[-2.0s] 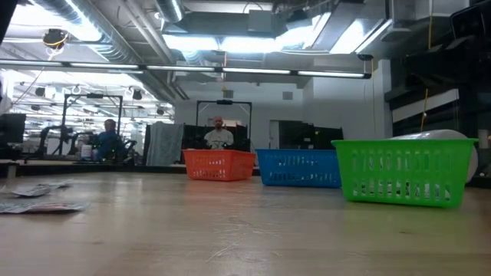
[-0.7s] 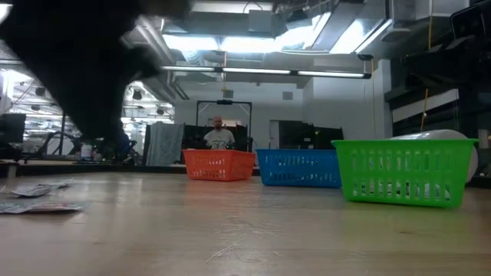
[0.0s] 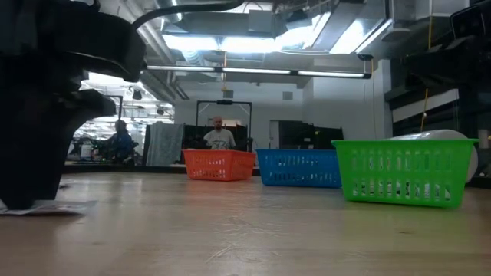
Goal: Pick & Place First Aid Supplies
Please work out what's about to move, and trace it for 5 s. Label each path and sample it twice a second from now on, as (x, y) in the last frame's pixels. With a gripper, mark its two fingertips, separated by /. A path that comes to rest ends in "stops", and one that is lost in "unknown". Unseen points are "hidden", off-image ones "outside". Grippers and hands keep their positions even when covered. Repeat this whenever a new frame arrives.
long flat bandage packet: (44, 208) (100, 180) (208, 105) (316, 29) hidden hidden hidden hidden hidden hidden hidden
robot's left gripper: (32, 210)/(7, 216) (31, 214)/(31, 214) (205, 109)/(205, 109) (332, 11)/(332, 11) outside outside outside outside outside (287, 48)/(280, 39) (170, 90)/(164, 85)

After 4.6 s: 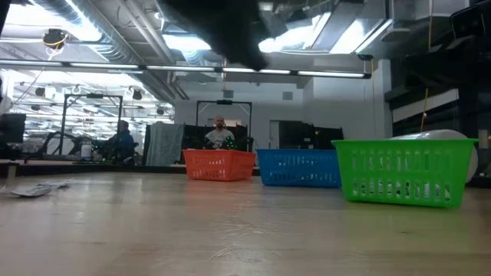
white printed sachet: (31, 191) (31, 191) (31, 191) (31, 191) (31, 191) (46, 193) (70, 197) (94, 202) (100, 202) stops
robot's left gripper: (257, 67)/(250, 61) (133, 97)/(127, 92) (40, 166)/(33, 167) (50, 167)/(44, 168) (57, 168)/(53, 169) (46, 195)/(40, 197) (44, 204)/(44, 204) (167, 158)/(167, 158) (213, 129)/(213, 129) (97, 195)/(91, 194) (126, 203)/(122, 203)

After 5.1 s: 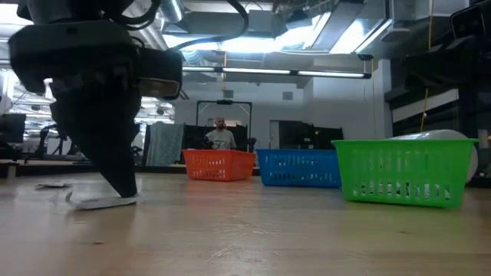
white printed sachet: (103, 202) (155, 187) (207, 172) hidden hidden hidden hidden hidden hidden hidden hidden
robot's left gripper: (124, 212)/(120, 214) (128, 217)/(126, 218) (200, 177)/(200, 177) (307, 40)/(307, 40) outside outside outside outside (391, 62)/(401, 59) (256, 107)/(258, 108) (167, 109)/(169, 108)

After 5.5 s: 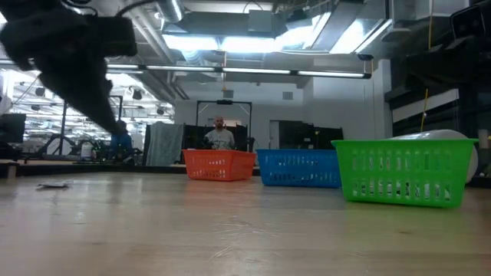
small white wipe packet: (54, 185) (54, 185) (60, 185) (66, 185) (115, 158) (174, 124) (299, 88) (403, 38) hidden hidden hidden
robot's left gripper: (119, 137)/(116, 136) (62, 159)/(57, 160) (50, 181)/(44, 183) (52, 196)/(49, 197) (75, 186)/(75, 186) (166, 129)/(166, 129) (291, 104)/(291, 103) (460, 46)/(461, 45) outside outside outside

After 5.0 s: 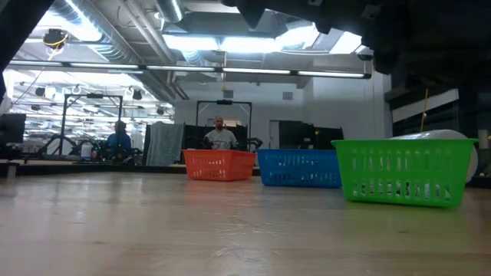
robot's left gripper: outside outside outside outside (272, 57)/(268, 48) (150, 64)/(139, 55) (135, 67)/(125, 59) (135, 75)/(129, 70) (134, 77)/(129, 73) (136, 88)/(132, 83) (136, 88)/(132, 83)

